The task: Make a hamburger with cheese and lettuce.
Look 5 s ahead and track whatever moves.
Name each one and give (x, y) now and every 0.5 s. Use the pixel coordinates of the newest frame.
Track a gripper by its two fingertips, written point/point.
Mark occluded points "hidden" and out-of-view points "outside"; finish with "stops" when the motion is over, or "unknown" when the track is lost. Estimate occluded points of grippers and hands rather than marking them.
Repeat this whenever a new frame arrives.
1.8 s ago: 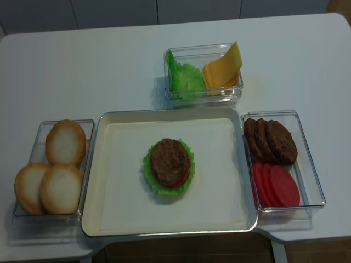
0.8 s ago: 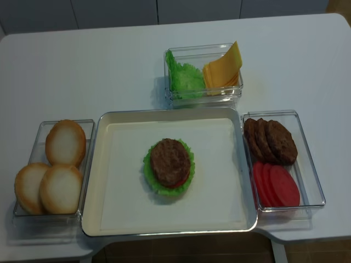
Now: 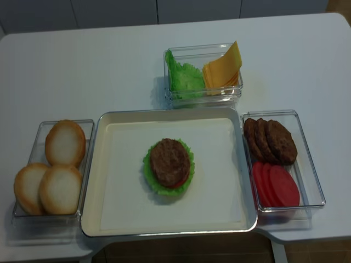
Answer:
yellow cheese slice: (225, 66) (225, 66) (225, 66) (225, 66) (225, 67) (225, 67) (225, 67) (226, 67) (227, 66) (229, 64) (233, 60)
black robot gripper: outside (332, 108)/(337, 102) (296, 62)/(300, 56) (251, 33)/(256, 29) (236, 39)/(243, 36) (231, 47)/(240, 44) (231, 48)/(240, 46) (232, 49)/(238, 47) (234, 47)/(237, 45) (234, 44)/(238, 42) (235, 38)/(238, 36)

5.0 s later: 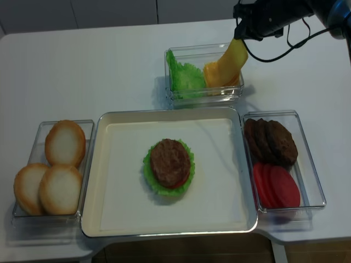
yellow cheese slice: (233, 60) (238, 53) (246, 36) (233, 69) (221, 102) (208, 135) (189, 147) (170, 159) (164, 165) (167, 166) (167, 164)
black robot gripper: (235, 38)/(238, 37) (236, 29)/(240, 27) (241, 11)/(244, 9) (226, 43)/(229, 41) (210, 74)/(214, 72) (195, 106)/(199, 104) (177, 121)/(181, 119) (158, 136)/(162, 134) (153, 141)/(157, 139) (160, 139)/(164, 137) (161, 140)/(165, 138)

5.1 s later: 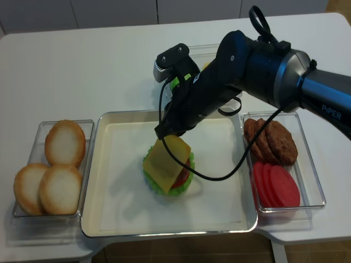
black robot gripper: (161, 139)/(165, 136) (162, 141)/(166, 139) (164, 142)/(169, 140) (165, 143)/(180, 143) (195, 138)/(209, 135) (225, 132)/(239, 128) (260, 119)/(272, 114) (297, 102)/(308, 97) (320, 91)/(329, 87) outside outside

